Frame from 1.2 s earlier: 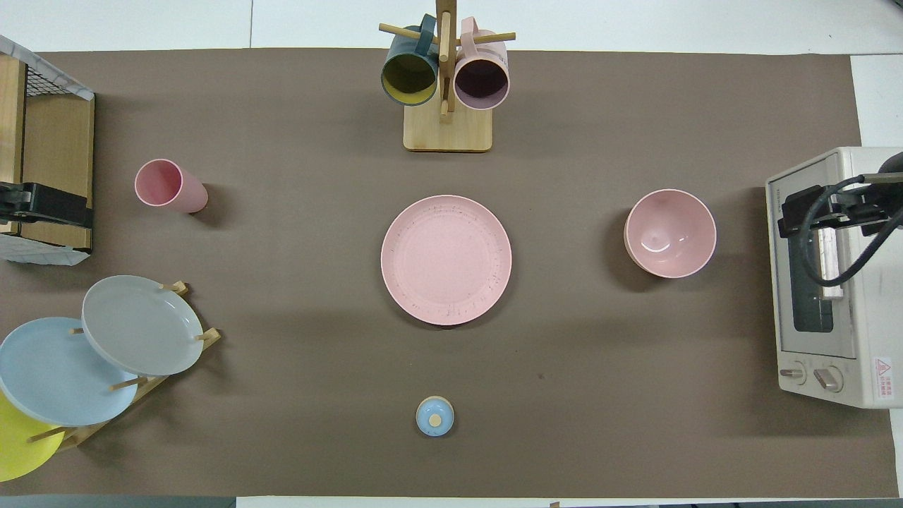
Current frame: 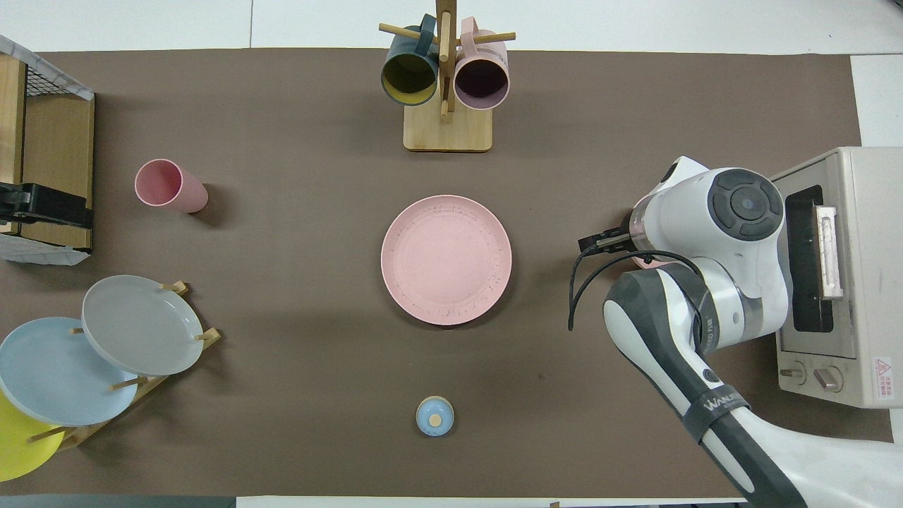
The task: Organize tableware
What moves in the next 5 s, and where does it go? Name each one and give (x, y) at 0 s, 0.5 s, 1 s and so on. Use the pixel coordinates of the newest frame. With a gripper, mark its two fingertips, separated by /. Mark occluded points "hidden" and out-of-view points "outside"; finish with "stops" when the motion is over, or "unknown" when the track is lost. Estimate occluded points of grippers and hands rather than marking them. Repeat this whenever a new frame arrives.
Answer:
pink bowl: (670, 233) (670, 233) (631, 231) (543, 238) (436, 251) (445, 248) stops
pink cup: (171, 186) (171, 186) (171, 186) (171, 186) (171, 186) (170, 185) (170, 180) (199, 178) (244, 178) hidden hidden
robot's left gripper: (82, 217)/(2, 214) (89, 220)/(9, 216) (155, 195)/(87, 193) (220, 175)/(165, 175) (225, 177)/(171, 181) (228, 186)/(182, 191) (198, 184)/(195, 185) (183, 167)/(180, 167) (315, 172)/(311, 173) (454, 226)/(451, 227) (458, 236)/(455, 237)
robot's right gripper: (642, 233)/(591, 245) (647, 243)/(609, 254) (629, 248)/(627, 249) (492, 247)/(489, 248) (392, 258)/(389, 259) (406, 260)/(403, 261) (411, 262)/(404, 263) (500, 213)/(443, 218) (768, 201)/(691, 213) (798, 211)/(726, 223) (806, 216)/(734, 227)

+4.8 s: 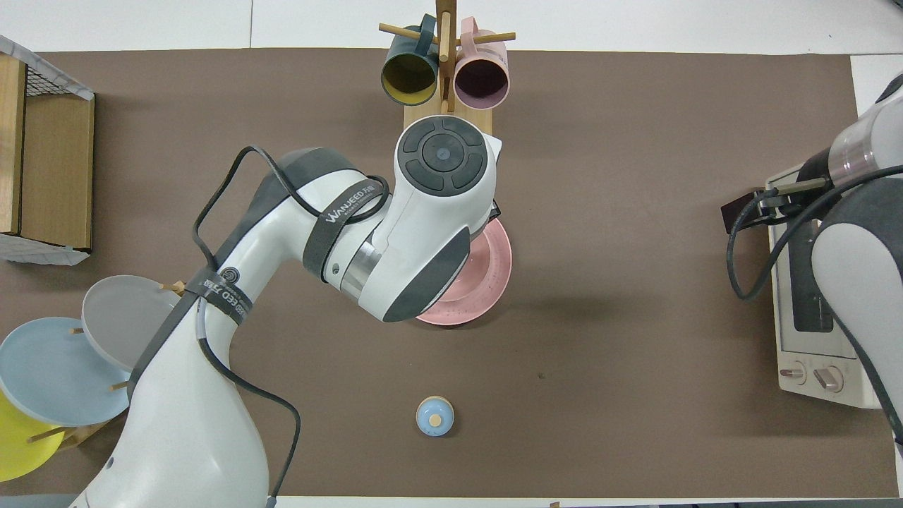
robot's left gripper: (455, 235)/(452, 236) (460, 239)/(457, 240) (462, 243)/(460, 244) (471, 239)/(450, 250) (437, 196)/(382, 226) (257, 180)/(184, 204) (126, 215)/(49, 225) (135, 223)/(58, 231) (120, 247)/(38, 255) (133, 244)/(51, 250) (133, 244)/(52, 250)
robot's right gripper: (803, 212)/(730, 224) (813, 216)/(740, 226) (820, 216)/(747, 226) (832, 217)/(759, 224) (840, 215)/(766, 222) (860, 215)/(782, 222) stops

